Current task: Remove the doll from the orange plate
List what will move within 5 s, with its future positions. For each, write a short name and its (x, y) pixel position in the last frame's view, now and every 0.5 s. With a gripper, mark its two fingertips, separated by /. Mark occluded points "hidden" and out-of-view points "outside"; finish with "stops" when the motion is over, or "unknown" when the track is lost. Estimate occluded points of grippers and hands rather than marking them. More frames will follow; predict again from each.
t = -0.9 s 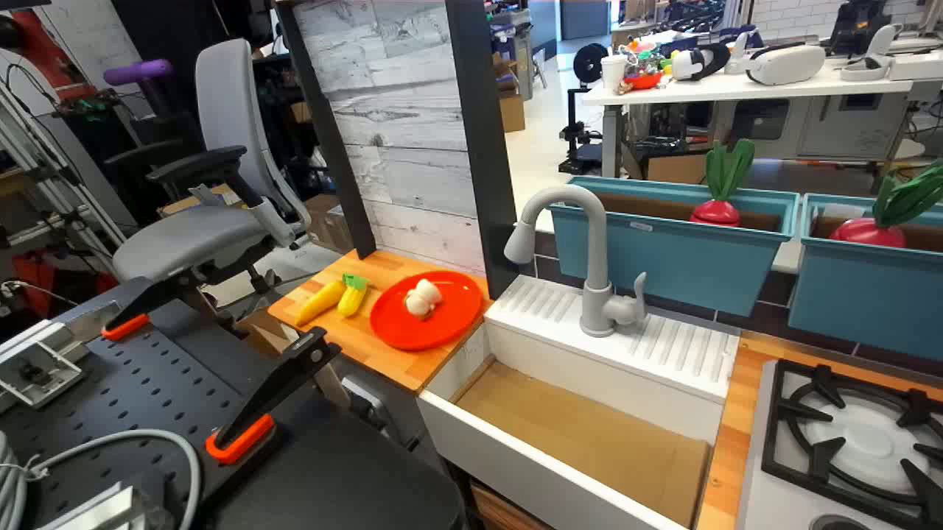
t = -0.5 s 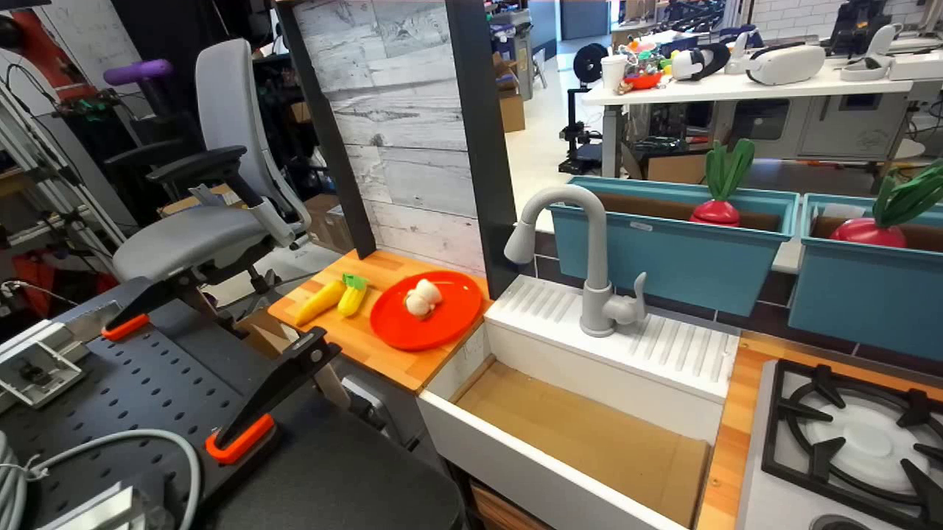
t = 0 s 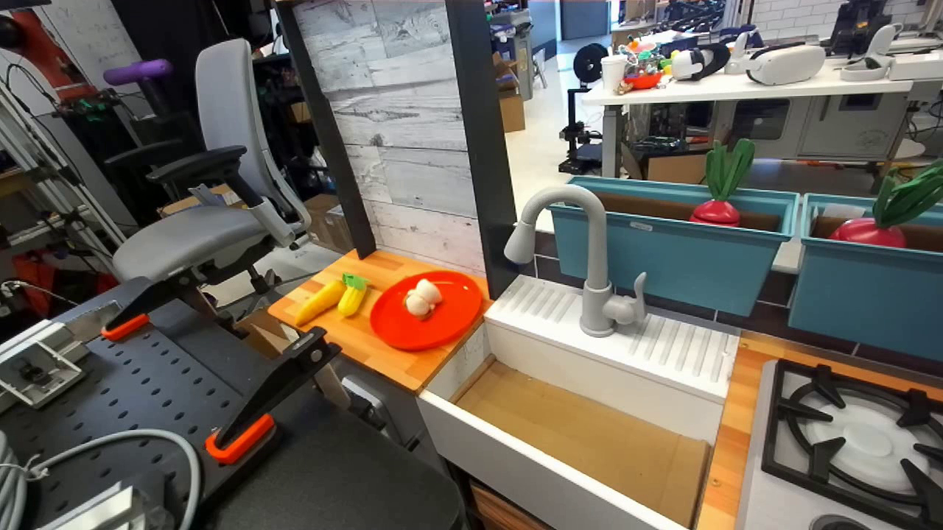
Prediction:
gripper: outside outside outside (217, 87)/(175, 85) (290, 163)/(245, 142) (352, 201)/(312, 177) (395, 230)/(357, 206) (410, 260)/(376, 234) (426, 285)/(393, 258) (434, 304)/(404, 277) (433, 307)/(415, 290)

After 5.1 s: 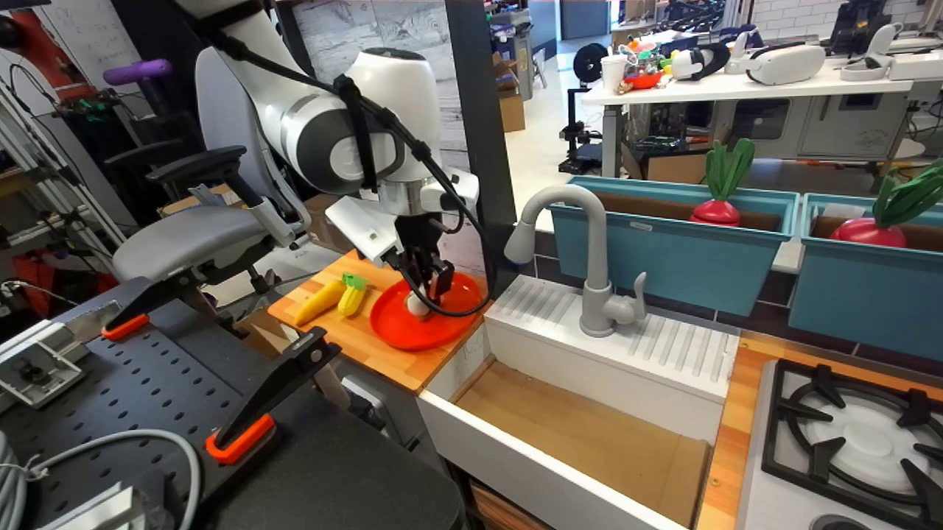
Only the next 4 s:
small white plush doll: (423, 299) (426, 297) (413, 286) (370, 258) (355, 249) (363, 250) (377, 255) (386, 261) (390, 263)
gripper: (433, 306)/(416, 291) (429, 299)/(424, 295) (418, 286)/(414, 283) (373, 255)/(369, 252) (358, 248)/(354, 245) (367, 248)/(363, 245) (381, 254)/(376, 251) (388, 260)/(384, 257) (396, 270)/(379, 260)

